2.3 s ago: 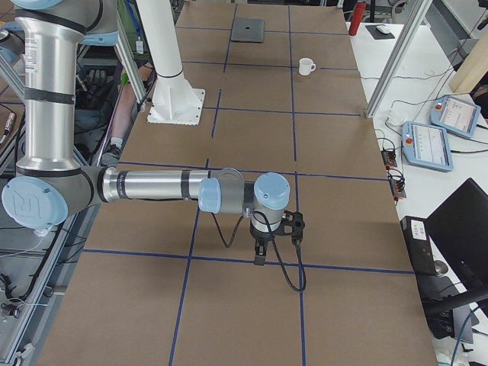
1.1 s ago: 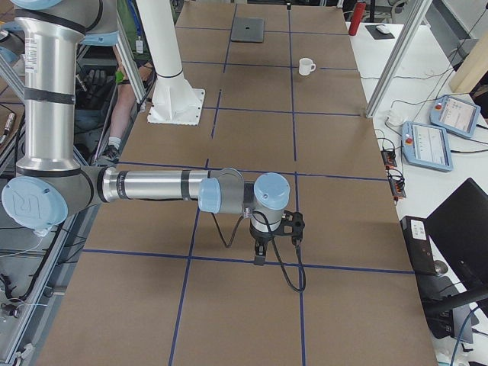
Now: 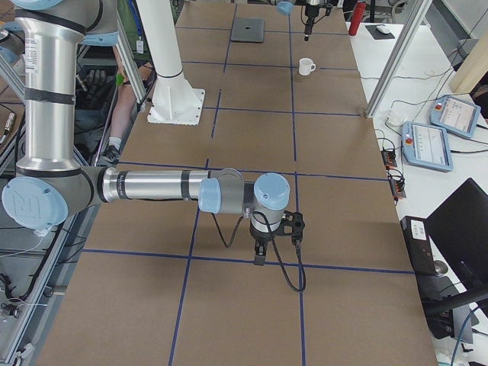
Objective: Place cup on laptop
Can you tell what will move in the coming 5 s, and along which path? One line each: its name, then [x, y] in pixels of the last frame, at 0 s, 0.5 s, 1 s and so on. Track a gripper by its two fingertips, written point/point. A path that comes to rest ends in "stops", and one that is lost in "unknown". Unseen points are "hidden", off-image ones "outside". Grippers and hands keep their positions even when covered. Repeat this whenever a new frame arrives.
white cup: [306, 66] [306, 66] [306, 66] [306, 66] [305, 66] [305, 66] [306, 60] [307, 54] [307, 47] [290, 30] [273, 16]
robot's left gripper: [310, 37]/[307, 44] [314, 49]/[313, 56] [312, 60]/[313, 68] [312, 62]/[312, 70] [311, 64]/[312, 72] [310, 67]/[310, 73] [310, 71]/[310, 72] [314, 66]/[314, 67] [314, 51]/[314, 52] [302, 33]/[303, 34] [278, 20]/[278, 21]

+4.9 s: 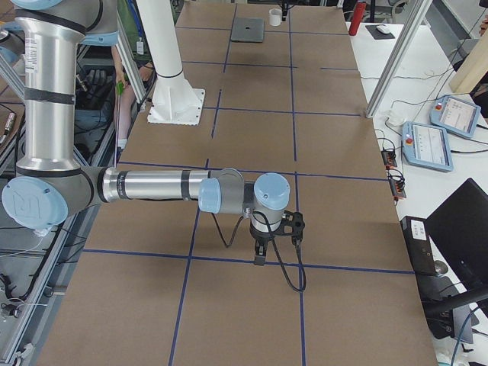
white cup: [276, 17] [260, 14] [250, 14] [250, 16] [249, 18] [249, 20] stops
robot's left gripper: [283, 22]/[283, 23] [261, 16]/[261, 17] [256, 19]/[256, 20] [257, 21]/[257, 22] [257, 21]/[257, 22] [255, 23]/[256, 24] [256, 24]/[256, 25] [257, 25]/[257, 26] [257, 22]/[257, 27] [258, 21]/[256, 26] [267, 5]/[264, 10]

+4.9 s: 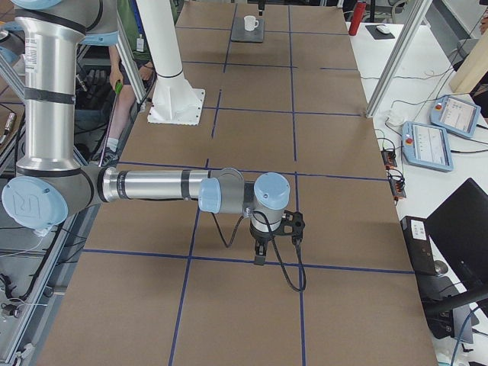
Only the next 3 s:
robot's left gripper: [264, 9]/[262, 14] outside outside outside outside/[263, 2] stops

